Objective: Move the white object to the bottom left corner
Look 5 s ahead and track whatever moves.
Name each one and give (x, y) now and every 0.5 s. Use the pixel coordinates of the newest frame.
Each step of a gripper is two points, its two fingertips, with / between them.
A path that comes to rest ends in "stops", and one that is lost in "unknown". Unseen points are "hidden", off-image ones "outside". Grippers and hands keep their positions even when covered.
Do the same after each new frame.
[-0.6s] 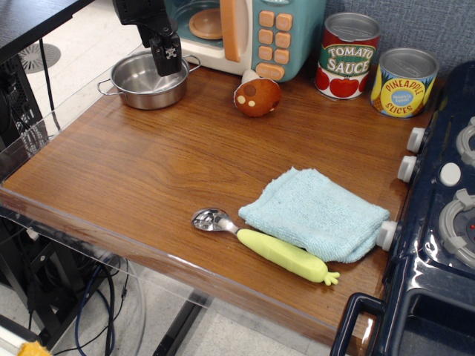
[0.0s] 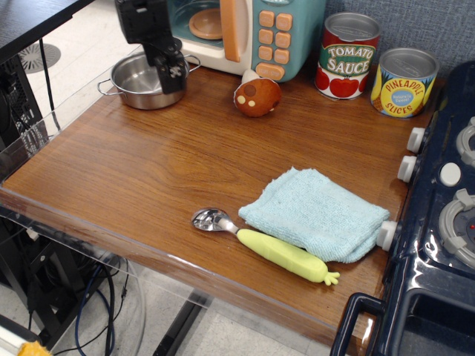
brown and white plush mushroom: (257, 94) (257, 94) (257, 94) (255, 95) (253, 97) (249, 100) (203, 92) (145, 92) (81, 136) (73, 149) (73, 149)
black robot gripper: (174, 91)/(161, 65) (206, 90)/(194, 65) (239, 89)/(226, 64) (253, 94)/(241, 71) (253, 103)/(244, 83) (252, 112)/(245, 94) (206, 105)/(199, 87) (149, 105)/(142, 87) (88, 150)/(83, 132) (83, 160)/(78, 141) (80, 158)/(76, 131)

